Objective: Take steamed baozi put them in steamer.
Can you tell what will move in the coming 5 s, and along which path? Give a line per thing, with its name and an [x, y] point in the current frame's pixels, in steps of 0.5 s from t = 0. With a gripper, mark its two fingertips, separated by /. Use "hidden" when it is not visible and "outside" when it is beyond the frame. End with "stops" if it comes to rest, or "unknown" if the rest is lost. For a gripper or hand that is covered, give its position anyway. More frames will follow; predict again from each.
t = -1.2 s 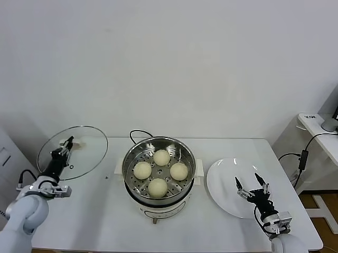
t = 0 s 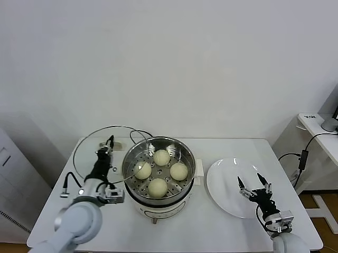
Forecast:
glass lid with white handle: [111, 154] [128, 156] [143, 158] [152, 162] [157, 165] [159, 166] stops
robot's left gripper: [110, 136]/[110, 137] [128, 138]/[128, 139] [142, 140]/[142, 141] [151, 145]/[151, 146] [157, 146]/[157, 147] [159, 148]/[159, 149] [159, 149]/[159, 150] [156, 149]/[157, 154] [155, 144]/[165, 161] [119, 123]/[142, 133] [87, 139]/[109, 142]
robot's right gripper: [260, 175]/[241, 177] [260, 175]/[241, 177] [259, 174]/[240, 177] [258, 175]/[240, 177] [258, 176]/[240, 178] [259, 177]/[241, 179] [259, 178]/[241, 180] [259, 178]/[241, 180] [258, 179]/[240, 180] [261, 172]/[242, 173] [262, 167]/[243, 168]

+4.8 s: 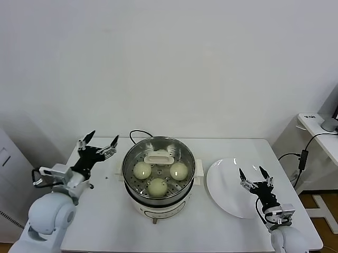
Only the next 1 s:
robot's left gripper: [96, 132]/[118, 136] [80, 149]/[101, 150] [77, 165]/[98, 165]

